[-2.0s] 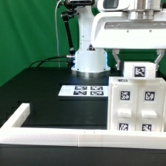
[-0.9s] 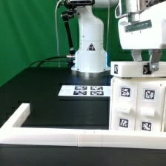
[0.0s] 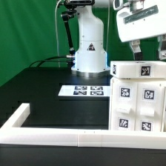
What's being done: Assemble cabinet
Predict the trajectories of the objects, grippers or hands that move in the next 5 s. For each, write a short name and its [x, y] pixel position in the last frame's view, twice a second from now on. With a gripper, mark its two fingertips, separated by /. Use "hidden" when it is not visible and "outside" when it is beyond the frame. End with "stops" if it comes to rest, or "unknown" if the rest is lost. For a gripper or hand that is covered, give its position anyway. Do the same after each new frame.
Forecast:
white cabinet top block: [142, 70] [141, 70] [140, 70] [139, 70] [139, 70] [139, 70] [138, 70] [138, 70] [139, 70] [139, 70] [137, 70]
gripper: [140, 60]/[160, 60] [132, 61]/outside [127, 58]/[165, 55] [127, 58]/[164, 54] [124, 57]/[149, 55] [126, 57]/[137, 56] [145, 62]/[128, 61] [152, 64]/[123, 60] [155, 70]/[127, 63] [147, 70]/[128, 65] [140, 69]/[128, 65]

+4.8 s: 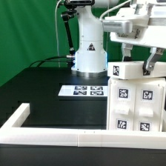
white cabinet top block: [137, 70] [136, 69] [137, 69] [138, 68] [142, 68] [148, 67] [146, 67] [147, 68] [153, 67] [156, 67] [152, 68]
white cabinet body: [136, 106] [134, 105] [134, 105] [134, 104] [137, 103] [142, 102] [145, 102] [149, 103] [153, 103] [155, 103] [150, 103]
white cabinet door with handle: [122, 109] [120, 108] [119, 106] [117, 105] [119, 102] [123, 100] [126, 99] [130, 99] [136, 96] [137, 96] [128, 99]
gripper: [146, 70]/[128, 65] [135, 68]/[132, 65] [130, 67]/[135, 66] [126, 66]/[140, 67] [125, 64]/[148, 66] [133, 63]/[158, 67] [135, 63]/[161, 68] [140, 64]/[163, 69] [148, 64]/[165, 68] [154, 65]/[165, 69] [158, 64]/outside

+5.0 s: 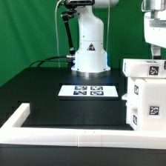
white cabinet body: [150, 103] [150, 103] [150, 103] [150, 103] [150, 103] [150, 103] [150, 103] [150, 103] [150, 103] [149, 103] [146, 103]
gripper: [158, 64]/outside [158, 56]/outside [155, 55]/outside [152, 56]/outside [149, 57]/outside [147, 58]/outside [150, 59]/outside [155, 60]/[152, 57] [154, 67]/[140, 62] [151, 72]/[140, 67] [144, 72]/[142, 68]

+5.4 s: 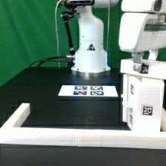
white cabinet top block: [149, 68] [148, 68] [148, 69] [148, 70] [148, 70] [151, 69] [154, 68] [154, 69] stops
white cabinet body: [145, 103] [143, 103] [143, 103] [145, 103] [147, 103] [150, 102] [152, 101] [152, 103] stops
white cabinet door with handle: [126, 98] [125, 97] [125, 97] [125, 96] [126, 96] [127, 96] [128, 95] [127, 96] stops
gripper: [140, 71]/[149, 68] [135, 69]/[154, 68] [134, 69]/[156, 69] [139, 69]/[164, 71] [142, 69]/[165, 71] [150, 69]/outside [156, 68]/[165, 72] [160, 68]/[165, 72] [159, 60]/outside [159, 59]/outside [149, 60]/outside

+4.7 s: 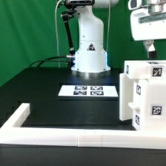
gripper: [154, 59]/outside [147, 60]/outside [147, 60]/outside [145, 60]/outside [151, 60]/[160, 57] [158, 63]/[149, 59] [158, 70]/[145, 65] [154, 70]/[146, 66] [146, 69]/[155, 67] [142, 69]/[159, 67] [140, 67]/[164, 68]

